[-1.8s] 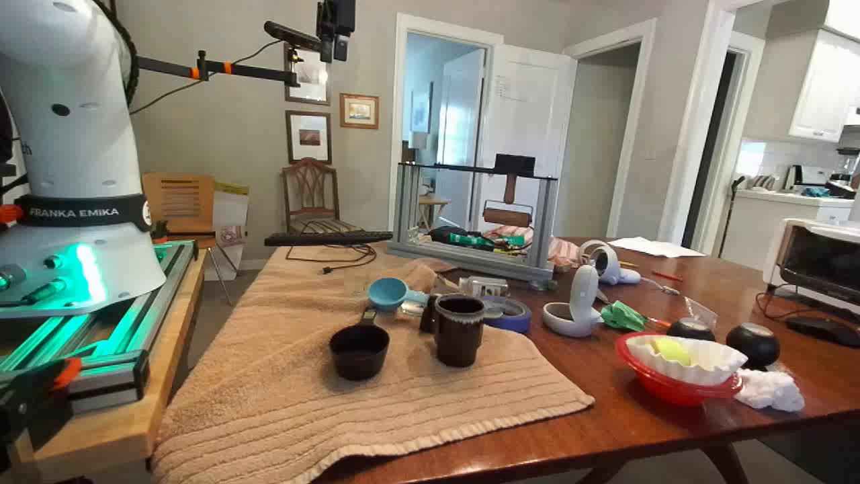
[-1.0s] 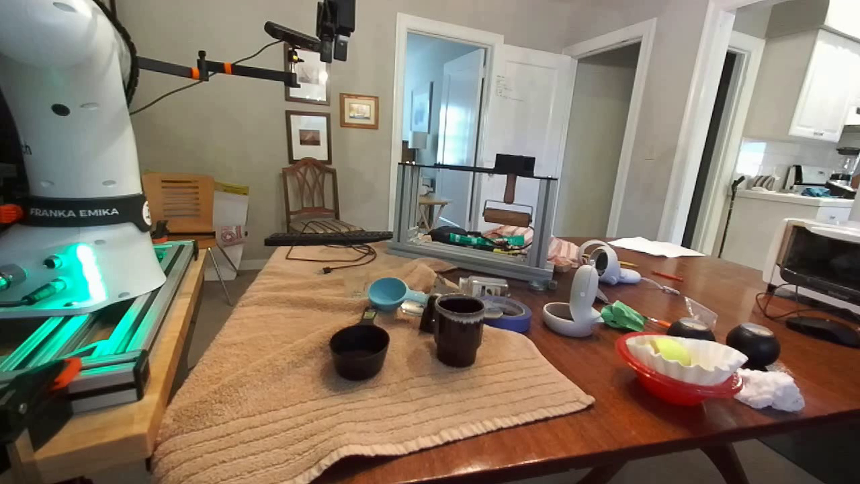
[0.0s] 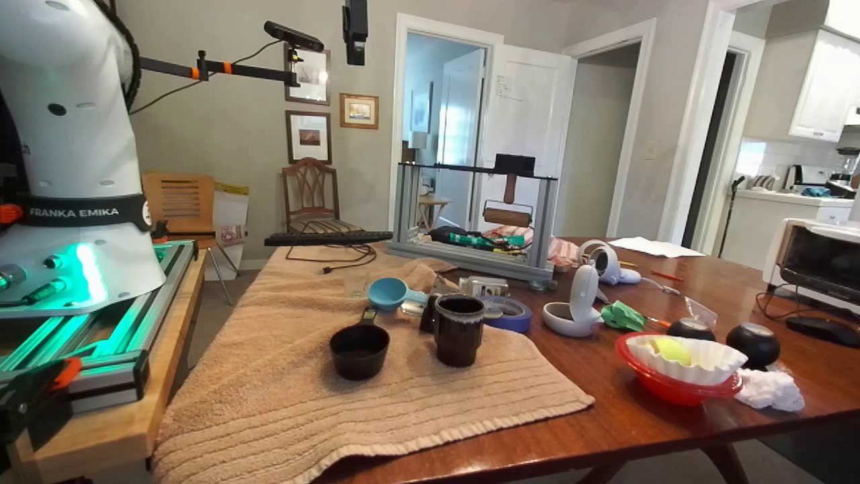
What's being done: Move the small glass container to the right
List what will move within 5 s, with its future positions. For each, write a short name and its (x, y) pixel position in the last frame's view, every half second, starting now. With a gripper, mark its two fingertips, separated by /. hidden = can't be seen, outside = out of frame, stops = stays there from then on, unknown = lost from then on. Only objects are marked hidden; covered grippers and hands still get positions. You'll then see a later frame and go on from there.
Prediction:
gripper: (360, 66)/(354, 66) (413, 97)/(415, 96) (434, 150)/(444, 152) (424, 200)/(438, 199) (431, 212)/(438, 211) (442, 248)/(442, 240) (441, 270)/(442, 258) (445, 275)/(445, 264) (447, 281)/(449, 268) (457, 290)/(456, 275) (461, 293)/(460, 284)

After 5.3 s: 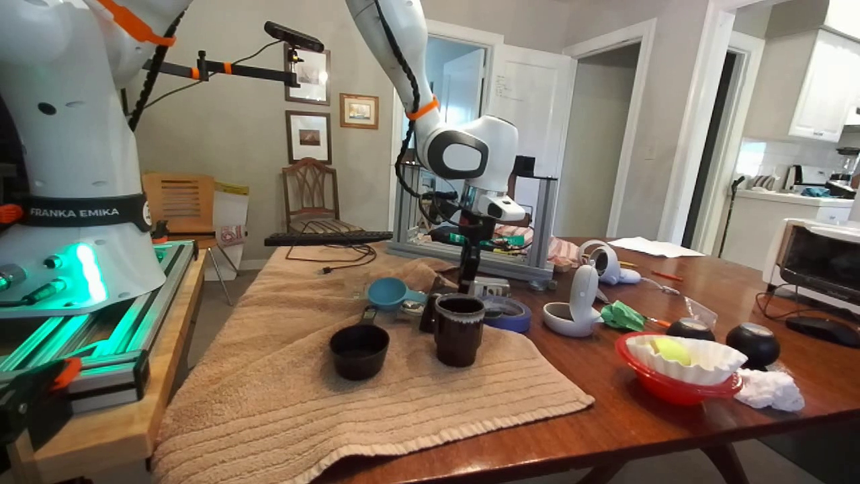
small glass jar with white lid: (484, 288) (480, 284) (471, 266) (473, 273) (472, 273) (457, 266) (453, 269) (464, 270) (475, 270) (479, 268) (500, 252)
gripper: (462, 293)/(462, 285) (459, 289)/(459, 282) (449, 262)/(446, 259) (455, 267)/(446, 265) (461, 266)/(448, 265) (447, 250)/(433, 251) (445, 252)/(430, 253) (458, 250)/(441, 254) (477, 246)/(457, 251) (476, 243)/(455, 248) (500, 230)/(477, 235)

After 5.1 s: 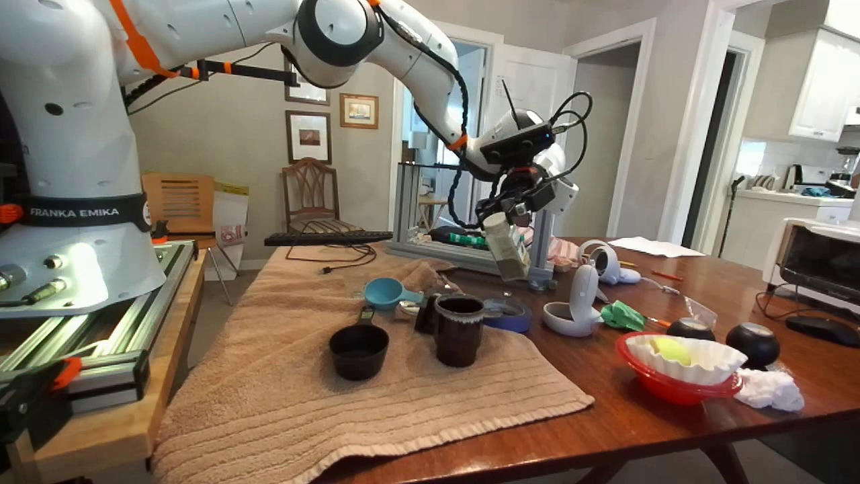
small glass jar with white lid: (507, 247) (509, 250) (512, 253) (511, 268) (519, 291) (515, 305) (507, 311) stops
gripper: (509, 218)/(485, 224) (526, 194)/(498, 200) (522, 211)/(494, 215) (522, 233)/(493, 233) (534, 265)/(505, 263) (530, 282)/(500, 278) (520, 284)/(491, 279) (512, 290)/(484, 284) (511, 295)/(484, 288) (517, 288)/(489, 284) (514, 288)/(487, 285)

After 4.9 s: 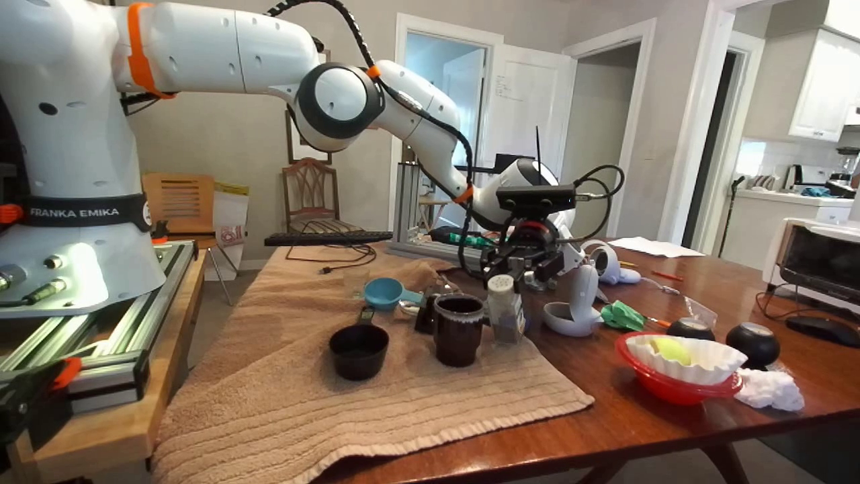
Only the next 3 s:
gripper: (516, 285)/(489, 283) (514, 289)/(487, 287) (511, 291)/(483, 289) (518, 289)/(476, 286) (530, 277)/(475, 274) (526, 228)/(477, 226) (527, 192)/(485, 189)

